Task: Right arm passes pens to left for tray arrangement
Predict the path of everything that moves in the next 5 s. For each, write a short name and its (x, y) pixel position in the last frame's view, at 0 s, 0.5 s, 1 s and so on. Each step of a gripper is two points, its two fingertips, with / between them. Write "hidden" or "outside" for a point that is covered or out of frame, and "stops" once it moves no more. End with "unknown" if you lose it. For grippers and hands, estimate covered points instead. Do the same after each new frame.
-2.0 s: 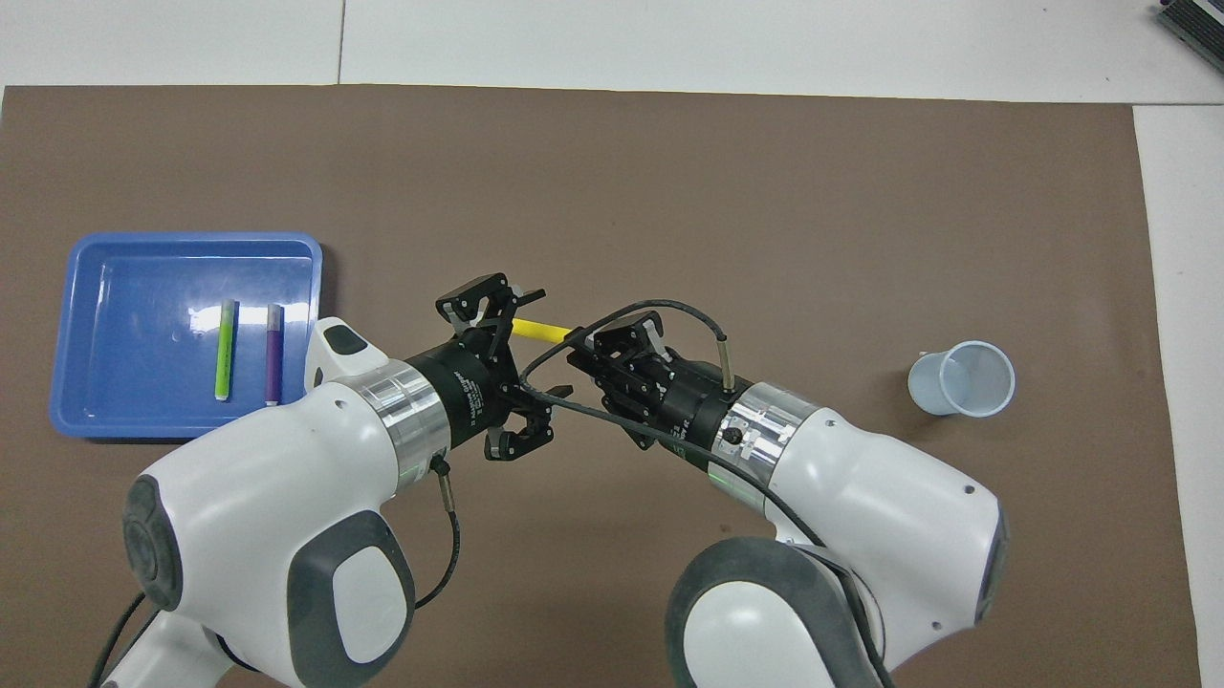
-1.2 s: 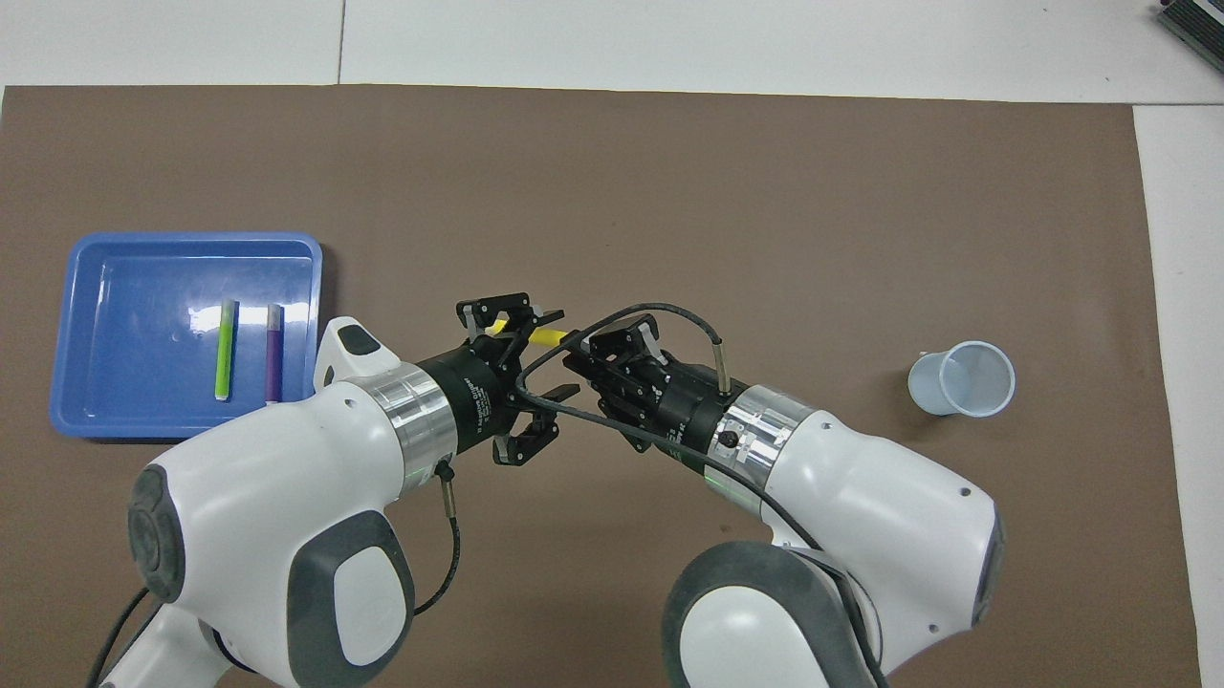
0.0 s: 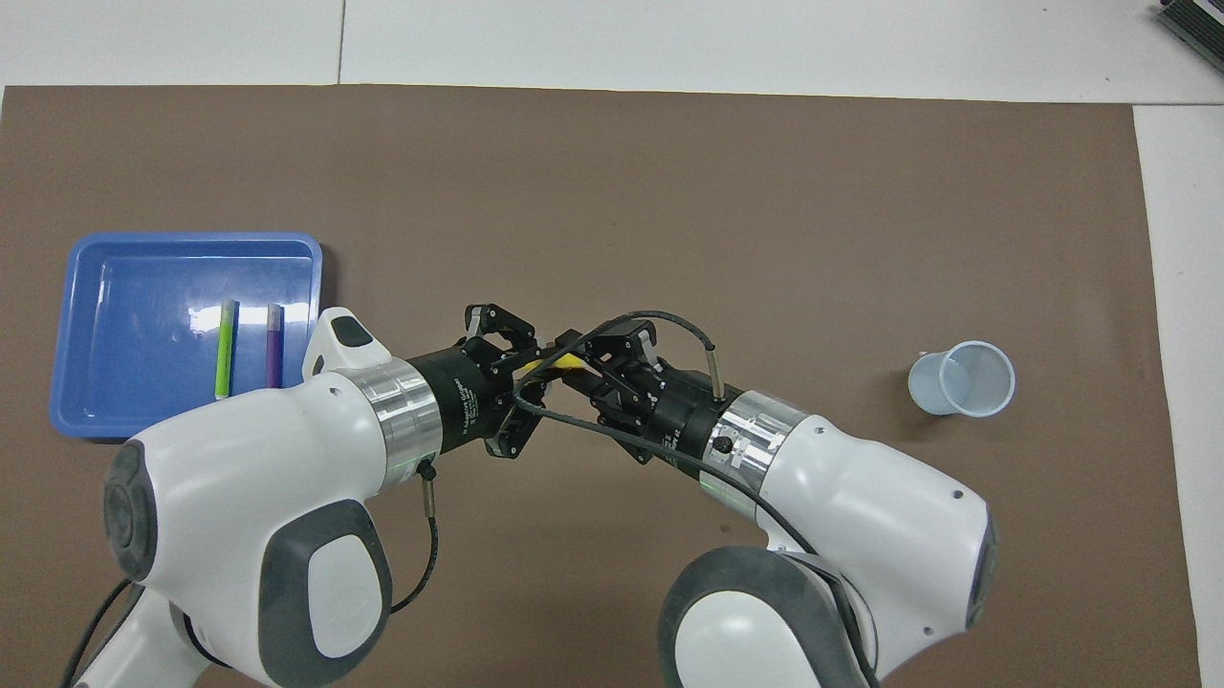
yellow pen: (530, 357) (508, 381) (412, 400) (268, 409) (128, 420) (92, 405) (105, 383) (131, 363) (148, 346) (154, 339) (157, 338)
robot's left gripper: (554, 343)/(557, 361) (530, 361)/(529, 379) (450, 403)/(441, 418) (268, 432)/(253, 440) (138, 444)/(120, 448) (96, 436)/(78, 438) (116, 402)/(100, 403) (145, 379)/(131, 380) (156, 361)/(142, 362) (159, 356)/(146, 356) (185, 347)/(126, 355)
robot's right gripper: (566, 373)/(560, 339) (583, 401)/(561, 328) (700, 429)/(634, 398) (839, 440)/(760, 437) (937, 430)/(850, 437) (956, 411)/(866, 418) (1001, 359)/(906, 372) (985, 342)/(890, 358) (975, 345)/(880, 362) (1006, 341)/(910, 353) (1028, 338)/(932, 346)

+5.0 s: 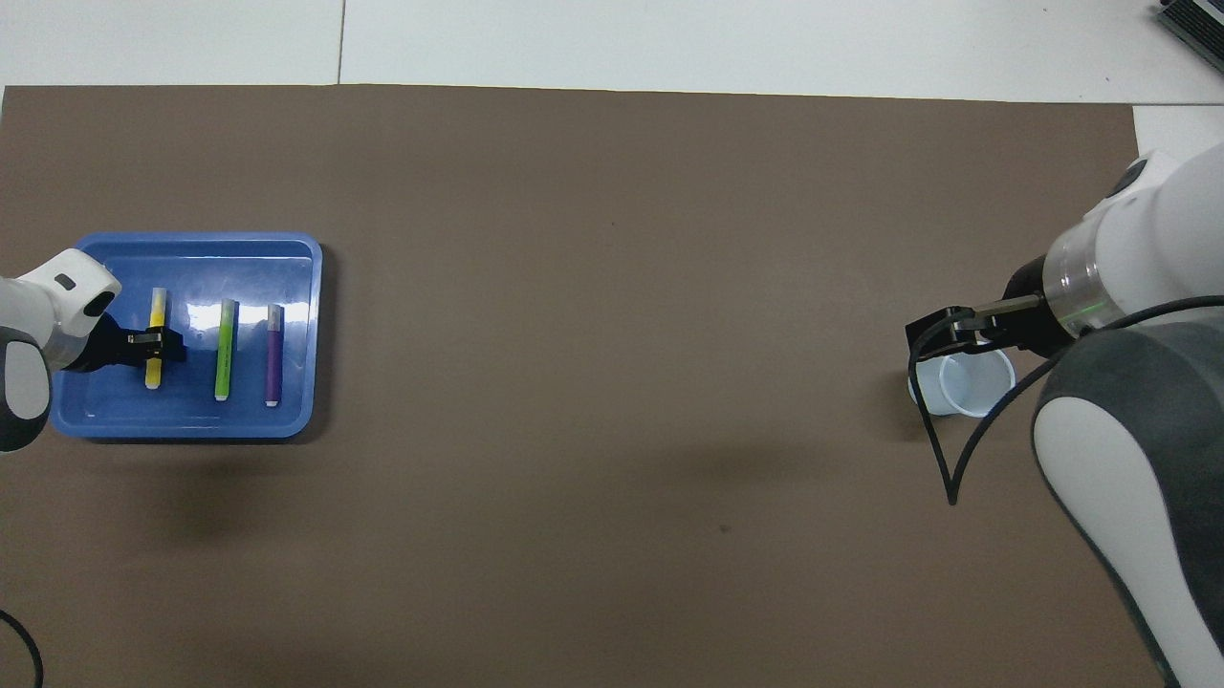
robot's left gripper: (186, 347)/(124, 355) (182, 331)/(113, 338) (168, 298)/(88, 299) (154, 276)/(62, 273) (126, 283)/(22, 284) (82, 325)/outside (137, 360)/(27, 354) (101, 308)/outside (116, 321)/(9, 322) (130, 329)/(26, 330) (130, 317)/(24, 317)
robot's right gripper: (1032, 337)/(936, 345) (1097, 328)/(1000, 326) (1111, 327)/(1013, 323) stops

